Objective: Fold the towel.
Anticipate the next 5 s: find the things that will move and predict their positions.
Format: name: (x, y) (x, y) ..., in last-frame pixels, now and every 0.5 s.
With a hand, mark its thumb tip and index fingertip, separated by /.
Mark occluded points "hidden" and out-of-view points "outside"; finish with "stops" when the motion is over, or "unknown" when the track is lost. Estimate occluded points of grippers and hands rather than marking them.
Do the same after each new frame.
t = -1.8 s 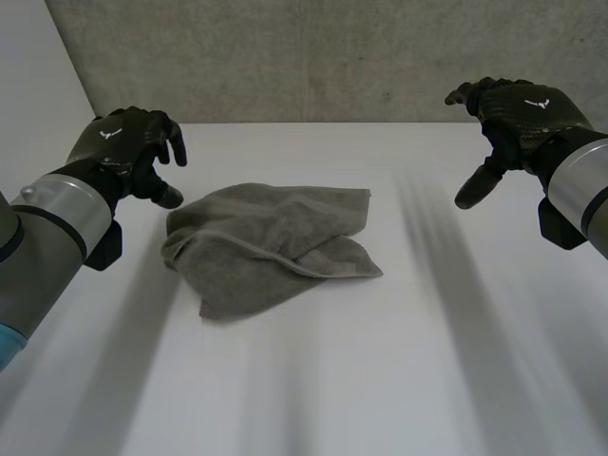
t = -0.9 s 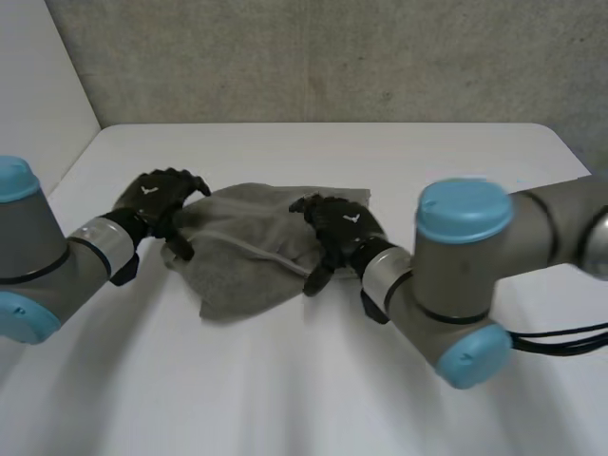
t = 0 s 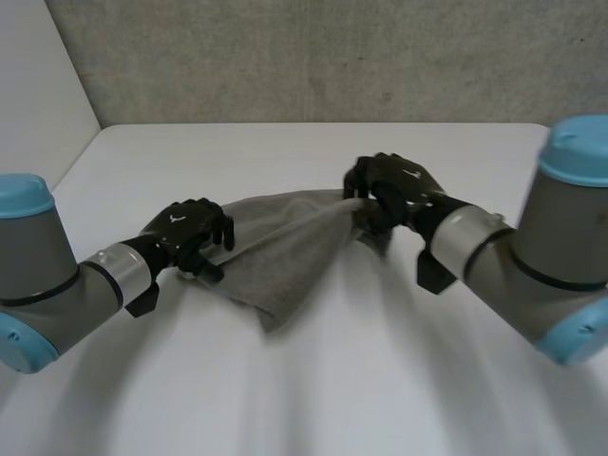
grey towel: (278, 248) (289, 225) (301, 115) (305, 195) (309, 258) (329, 251) (325, 258) stops
left robot hand: (219, 276)/(229, 246) (211, 187)/(220, 167) (186, 8)/(196, 0) (204, 171)/(215, 154) (211, 304)/(224, 276) (191, 267)/(204, 241) (199, 314)/(211, 293) (190, 306)/(201, 286) (180, 296)/(190, 276) (170, 297)/(179, 276) (166, 300)/(175, 278)
right robot hand: (362, 219)/(349, 197) (386, 202)/(372, 179) (432, 74)/(417, 51) (431, 190)/(415, 168) (428, 279)/(413, 258) (505, 237)/(489, 216) (502, 262)/(483, 240) (500, 270)/(481, 248) (498, 278)/(479, 255) (494, 284)/(475, 263) (500, 282)/(481, 263)

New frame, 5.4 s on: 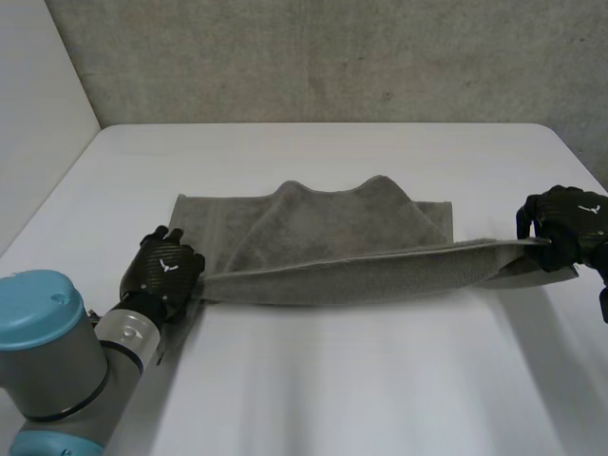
grey towel: (334, 251) (348, 213) (361, 175) (354, 190) (340, 219) (339, 219) (341, 249) (340, 279) (330, 269) stops
left robot hand: (186, 299)/(198, 279) (180, 232)/(191, 213) (174, 164)/(184, 146) (181, 202)/(193, 185) (183, 260)/(195, 243) (149, 236)/(160, 217) (91, 212)/(105, 185) (141, 228)/(152, 210) (158, 220)/(175, 193) (144, 215)/(169, 162) (140, 227)/(170, 159)
right robot hand: (537, 255)/(523, 236) (521, 216)/(506, 196) (504, 177)/(489, 156) (507, 204)/(491, 183) (520, 248)/(503, 228) (534, 247)/(517, 226) (554, 243)/(530, 215) (502, 262)/(477, 237) (496, 254)/(463, 215) (509, 244)/(472, 177) (518, 276)/(479, 198)

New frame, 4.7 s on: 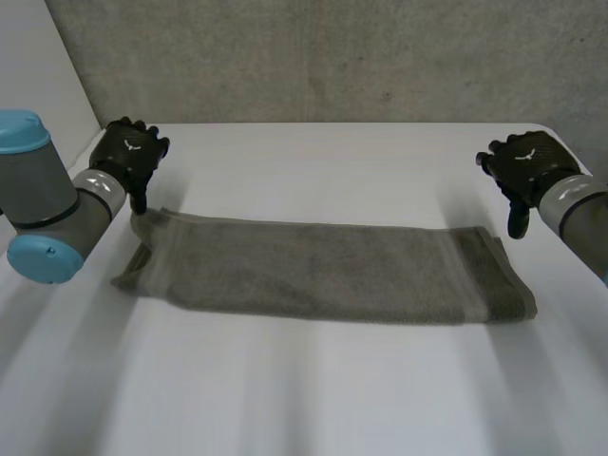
grey towel: (326, 270) (326, 270) (326, 271) (330, 276) (333, 282) (336, 289) (338, 293) (338, 293) (334, 295) (333, 298) (345, 308)
left robot hand: (139, 210)/(165, 146) (142, 238)/(173, 167) (145, 292)/(178, 219) (145, 294)/(179, 221) (150, 288)/(182, 213) (155, 282)/(185, 204) (201, 277)/(233, 194) (288, 282)/(326, 207) (261, 313)/(287, 238) (229, 322)/(244, 240) (195, 285)/(207, 199)
right robot hand: (516, 235)/(480, 160) (519, 303)/(478, 223) (511, 332)/(483, 273) (518, 329)/(498, 303) (422, 330)/(400, 302) (321, 332)/(297, 299) (326, 331)/(289, 279) (440, 353)/(395, 270) (442, 353)/(409, 294) (440, 339)/(420, 308) (434, 295)/(408, 263)

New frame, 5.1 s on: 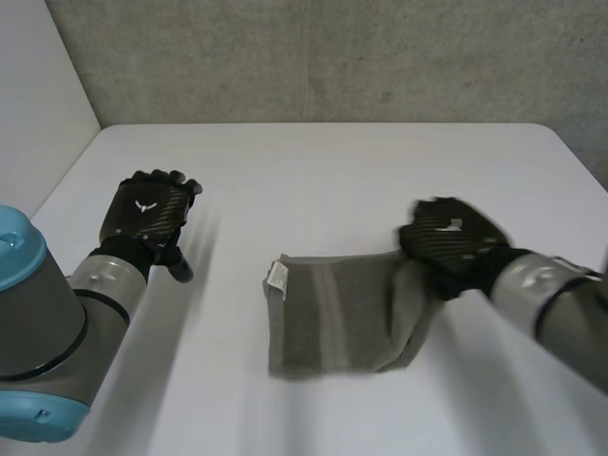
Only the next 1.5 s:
grey towel: (348, 311) (321, 318) stops
left robot hand: (187, 277)/(199, 190) (215, 254)/(222, 162) (290, 303)/(301, 208) (282, 352)/(292, 268)
right robot hand: (432, 285)/(405, 251) (301, 384)/(240, 310) (390, 349)/(349, 258) (373, 354)/(342, 274)

